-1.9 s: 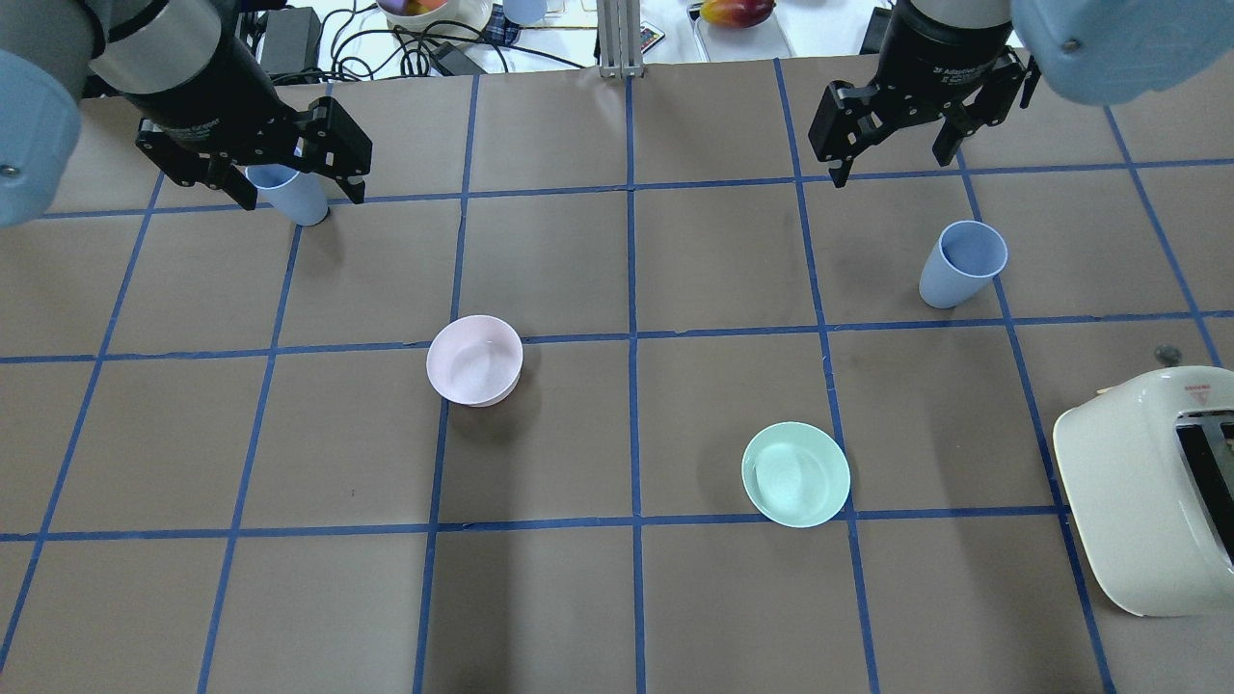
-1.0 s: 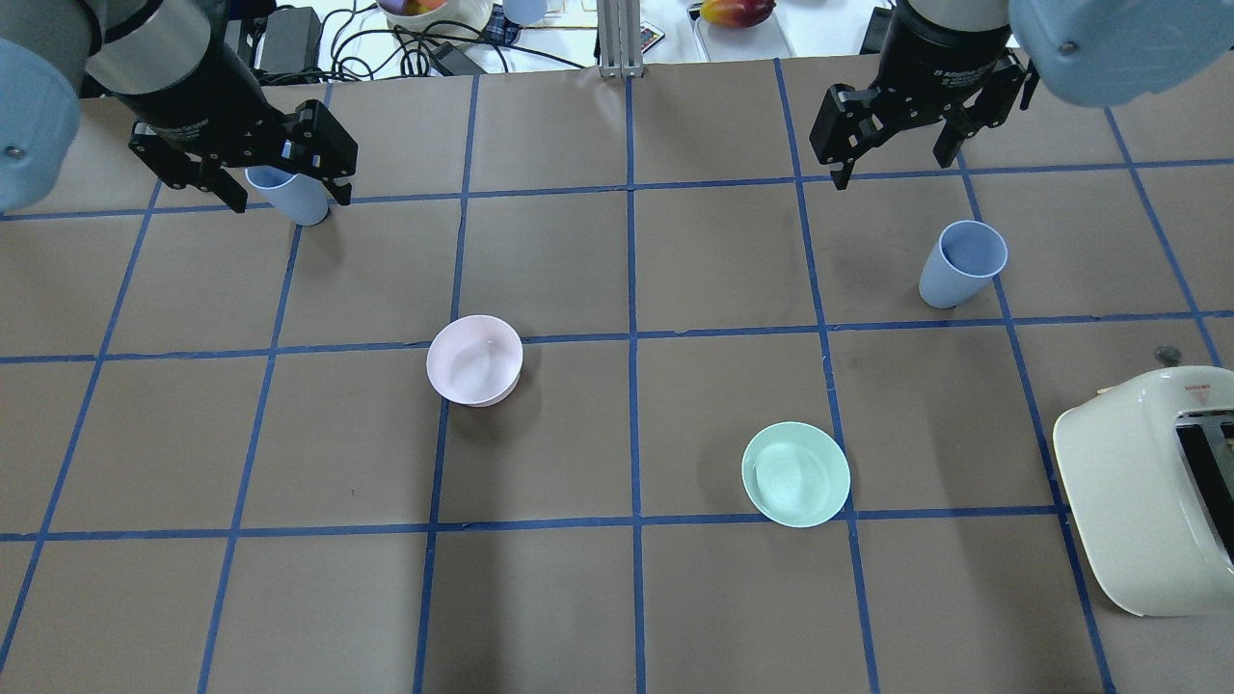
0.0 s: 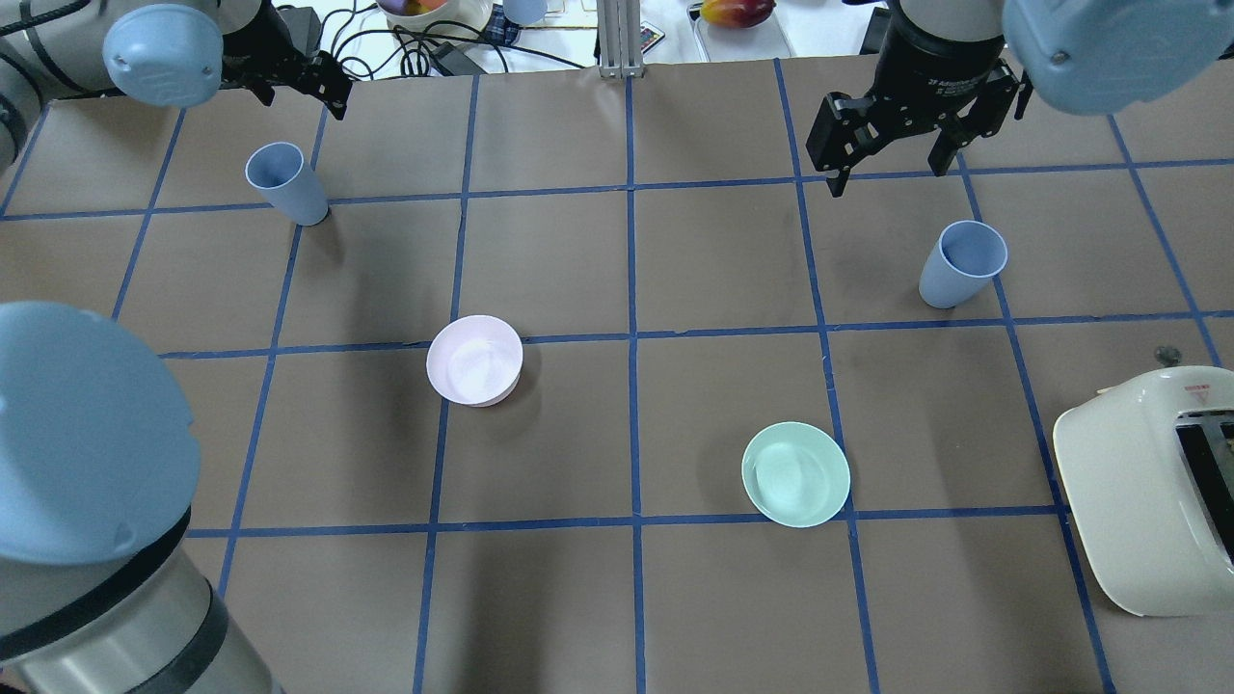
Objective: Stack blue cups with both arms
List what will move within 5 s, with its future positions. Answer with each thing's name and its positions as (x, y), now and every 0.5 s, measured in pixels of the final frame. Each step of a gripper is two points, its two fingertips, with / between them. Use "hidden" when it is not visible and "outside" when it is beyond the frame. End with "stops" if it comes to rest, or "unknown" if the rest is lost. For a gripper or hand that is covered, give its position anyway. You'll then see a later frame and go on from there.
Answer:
blue cup: (287, 185) (287, 185) (287, 183) (286, 181) (309, 169) (451, 177) (591, 194) (619, 236) (626, 272) (634, 280) (636, 278)
robot's left gripper: (273, 101)/(339, 114) (274, 136)/(336, 148) (277, 180)/(329, 187) (295, 186)/(305, 187) (327, 163)/(331, 164) (469, 154)/(472, 154) (621, 185)/(625, 185) (648, 225)/(651, 225) (654, 269)/(658, 269) (634, 259)/(675, 261) (529, 168)/(614, 164)
robot's right gripper: (836, 190)/(930, 171) (834, 200)/(926, 183) (833, 202)/(925, 184) (833, 202)/(925, 185) (835, 202)/(926, 184) (900, 182)/(992, 169) (1015, 190)/(1100, 179) (1005, 200)/(1081, 192) (982, 222)/(1053, 216) (971, 242)/(1039, 238) (967, 254)/(1031, 251)

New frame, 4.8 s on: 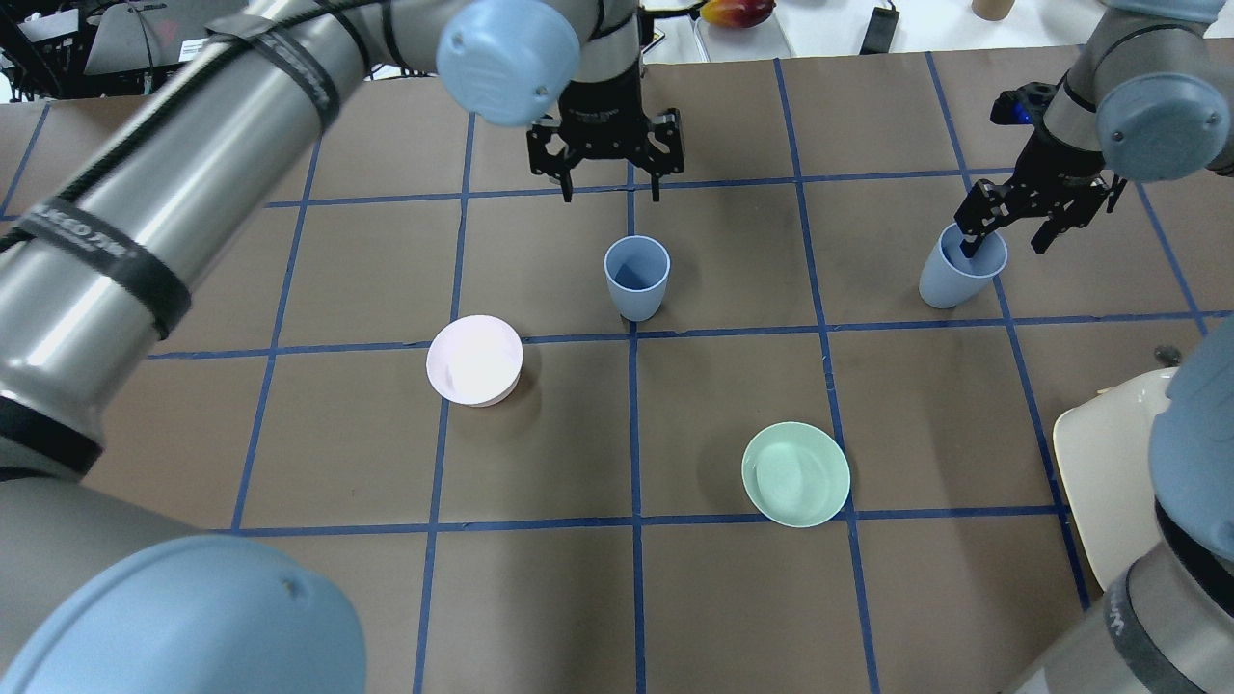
blue cup: (962, 264) (940, 239) (918, 215) (896, 190) (794, 200) (688, 212) (632, 221) (632, 228) (633, 237) (634, 247) (634, 251)
robot's left gripper: (571, 196)/(650, 195) (436, 158)/(531, 151) (365, 227)/(464, 217) (329, 230)/(423, 221) (315, 221)/(411, 213) stops
robot's right gripper: (967, 250)/(1034, 247) (979, 258)/(1012, 257) (1000, 239)/(1003, 239) (936, 185)/(939, 185) (760, 184)/(764, 185) (675, 214)/(678, 215) (666, 221)/(670, 222) (665, 229)/(669, 230) (665, 235)/(668, 235) (662, 243)/(671, 244) (652, 198)/(722, 212)

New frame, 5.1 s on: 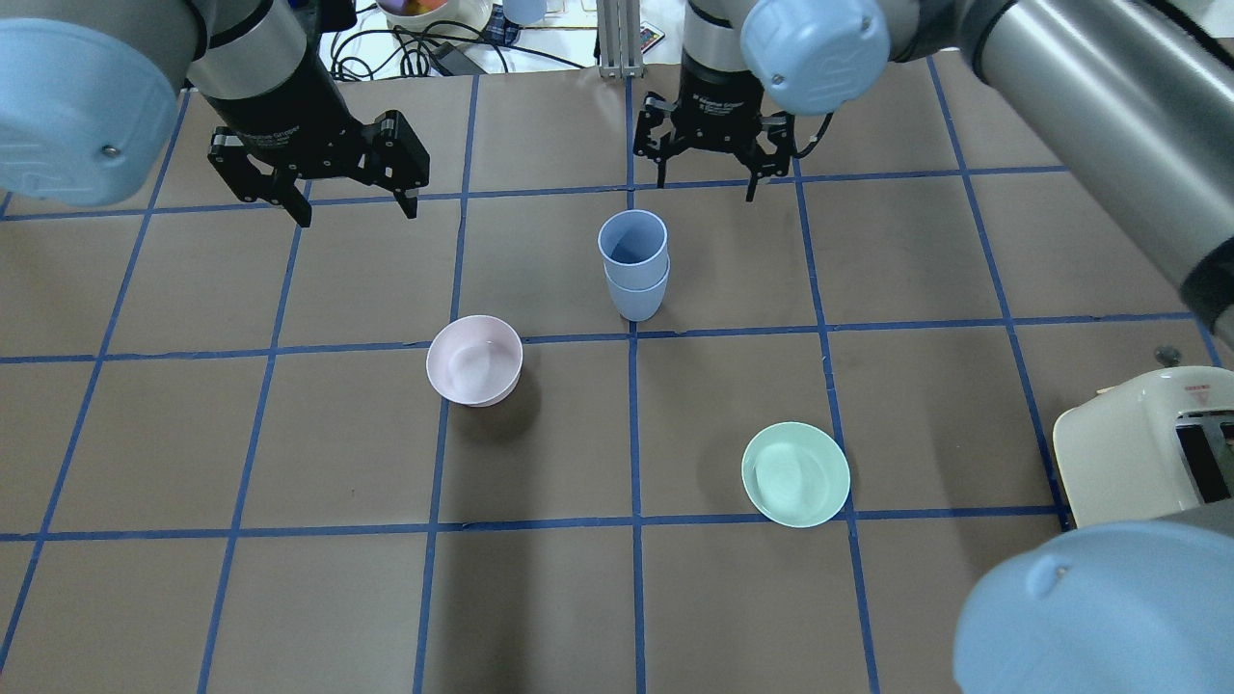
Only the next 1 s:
robot's right gripper: (670, 185)/(748, 197) (832, 183)/(924, 178) (857, 198)/(955, 187)

